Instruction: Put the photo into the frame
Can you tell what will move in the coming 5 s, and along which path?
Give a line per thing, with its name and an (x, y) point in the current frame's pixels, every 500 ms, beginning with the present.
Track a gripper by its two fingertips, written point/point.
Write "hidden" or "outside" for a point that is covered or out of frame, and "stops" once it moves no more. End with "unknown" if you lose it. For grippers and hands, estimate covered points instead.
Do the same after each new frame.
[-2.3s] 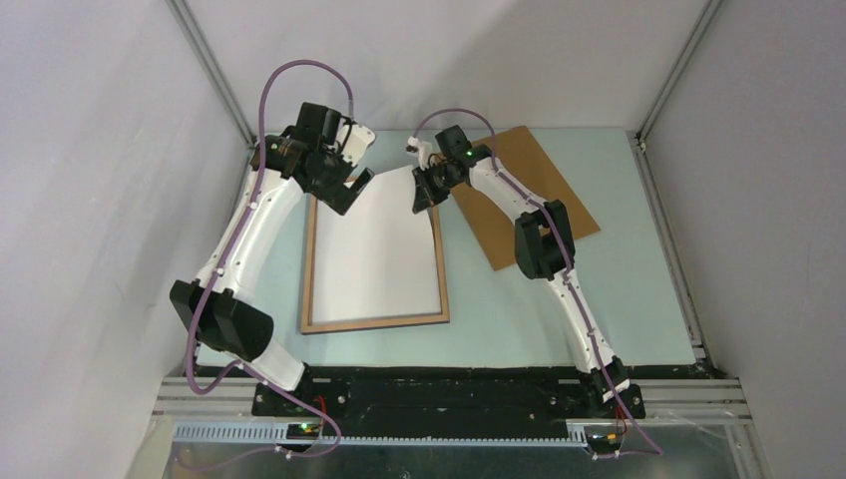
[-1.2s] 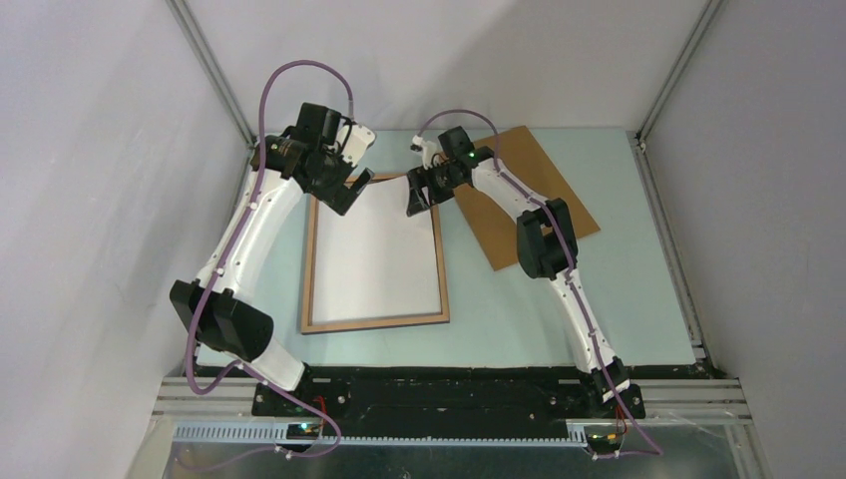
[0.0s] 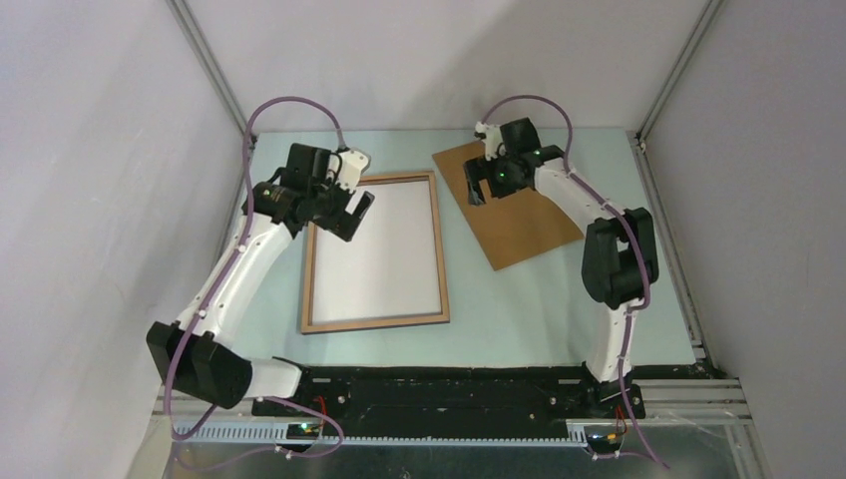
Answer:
brown backing board: (514, 196) (514, 196) (514, 196) (514, 196) (514, 196) (513, 196) (511, 200) (505, 199) (498, 196) (482, 195) (485, 196)
robot's left gripper: (321, 205)/(355, 226) (364, 201)/(396, 222) (436, 207)/(465, 221) (468, 222)/(497, 229) (468, 235)/(498, 238) (474, 238)/(503, 239) (473, 241)/(502, 241) (463, 255)/(491, 255) (461, 267)/(487, 269) (460, 268)/(484, 273) (456, 250)/(478, 255)
robot's right gripper: (471, 202)/(500, 191) (528, 189)/(560, 186) (562, 193)/(593, 196) (574, 209)/(604, 214) (570, 210)/(597, 214) (564, 210)/(589, 215) (564, 216)/(586, 219) (563, 221)/(584, 223) (546, 212)/(565, 206) (515, 217)/(529, 202) (498, 231)/(510, 217)

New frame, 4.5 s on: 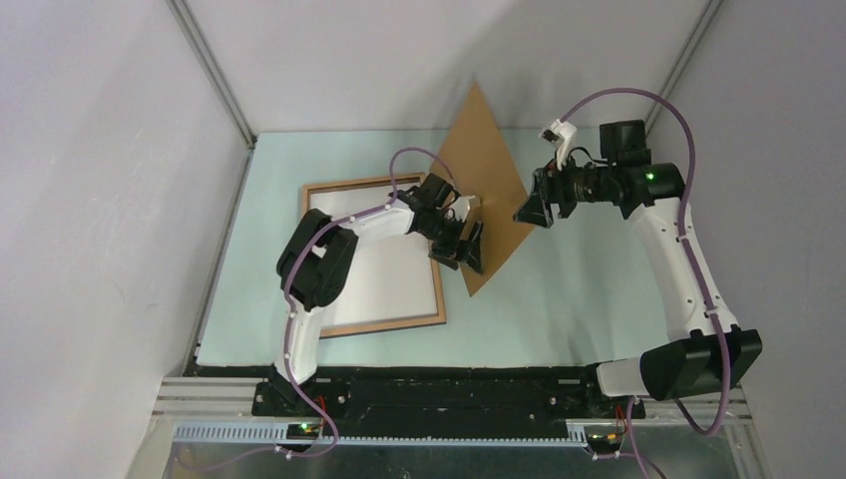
brown backing board: (481, 195) (485, 196) (482, 196) (478, 194) (470, 193) (462, 192) (458, 192) (451, 192) (445, 192) (439, 192) (433, 193)
robot's left gripper: (460, 269)/(483, 273) (455, 248)/(477, 253) (450, 233)/(472, 235) (454, 215)/(476, 214) (439, 152)/(464, 145) (451, 147)/(474, 137) (455, 140)/(477, 130) (456, 143)/(479, 133) (442, 153)/(468, 144) (435, 150)/(462, 142) (426, 155)/(454, 146)
robot's right gripper: (513, 218)/(527, 203) (498, 233)/(510, 219) (492, 223)/(504, 211) (484, 211)/(497, 201) (467, 204)/(480, 193) (456, 202)/(469, 192) (449, 201)/(462, 191) (443, 200)/(456, 190) (435, 201)/(447, 191) (428, 205)/(440, 194) (422, 208)/(433, 198)

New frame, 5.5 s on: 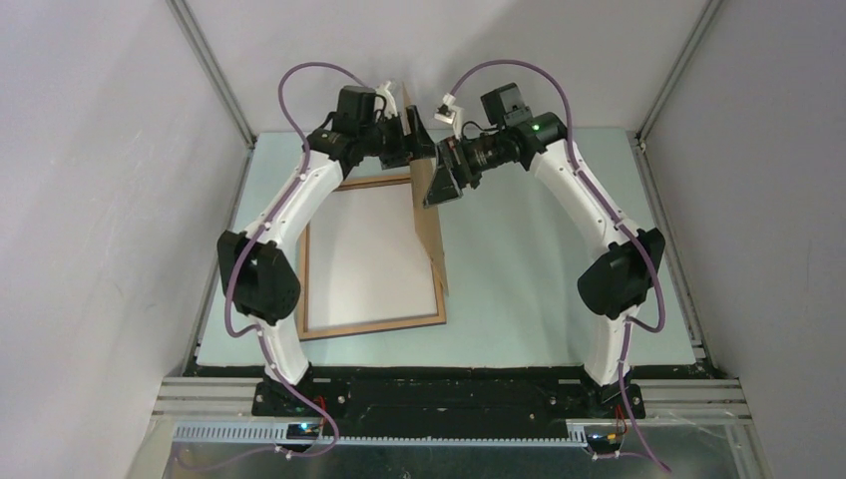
brown backing board: (427, 195) (419, 197) (417, 201) (414, 206) (401, 214) (377, 225) (363, 239) (358, 238) (356, 233) (360, 233) (364, 233)
robot's left gripper: (416, 161)/(440, 153) (408, 169)/(417, 165) (403, 175)/(404, 175) (396, 175)/(396, 175) (368, 191)/(368, 191) (328, 212)/(328, 212) (318, 224)/(318, 224) (319, 226)/(319, 226) (317, 219)/(317, 219) (321, 217)/(321, 217) (327, 218)/(327, 218)
robot's right gripper: (424, 204)/(436, 194) (447, 204)/(461, 198) (454, 208)/(468, 203) (463, 207)/(477, 203) (464, 207)/(477, 202) (456, 210)/(470, 205) (449, 211)/(463, 204) (448, 213)/(461, 207) stops

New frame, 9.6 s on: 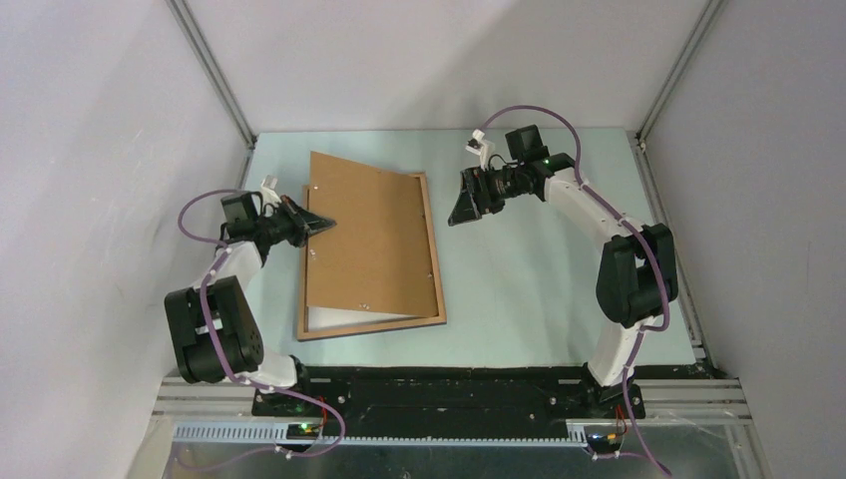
brown backing board: (370, 238) (371, 240) (371, 243) (370, 248) (370, 251) (370, 253) (370, 255) (370, 255) (370, 255) (370, 255) (377, 256)
robot's left gripper: (336, 223)/(336, 223) (336, 225)/(337, 224) (332, 235)/(340, 222) (324, 244)/(340, 224) (314, 252)/(335, 231) (307, 255)/(331, 235) (297, 250)/(324, 232) (276, 233)/(309, 224) (274, 243)/(309, 237) stops
robot's right gripper: (449, 222)/(464, 216) (449, 223)/(464, 217) (449, 223)/(464, 217) (449, 223)/(464, 217) (449, 224)/(464, 218) (449, 224)/(464, 218) (447, 227)/(464, 220) (438, 240)/(459, 229) (428, 238)/(447, 229) (428, 235)/(437, 231) (437, 235)/(444, 234)

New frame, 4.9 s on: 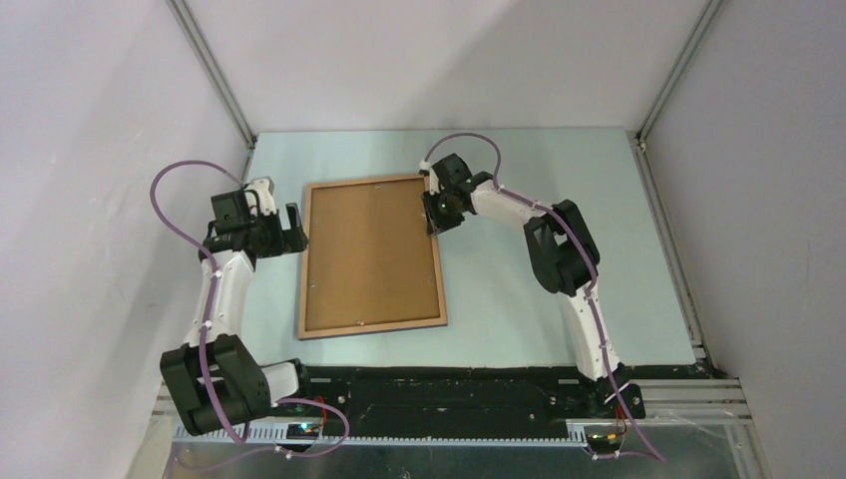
wooden picture frame: (370, 255) (400, 258) (443, 266) (443, 274) stops
brown backing board: (370, 255) (400, 258) (443, 266) (443, 274) stops
robot's left gripper: (271, 246)/(307, 241) (281, 253)/(315, 248) (320, 236)/(351, 236) (368, 222)/(397, 226) (366, 228)/(395, 233) (373, 231)/(396, 236) (377, 232)/(392, 236) (377, 233)/(387, 236) (377, 233)/(385, 236) (356, 229)/(386, 241) (345, 260)/(374, 276)
robot's right gripper: (432, 234)/(438, 232) (461, 238)/(467, 236) (505, 251)/(509, 250) stops

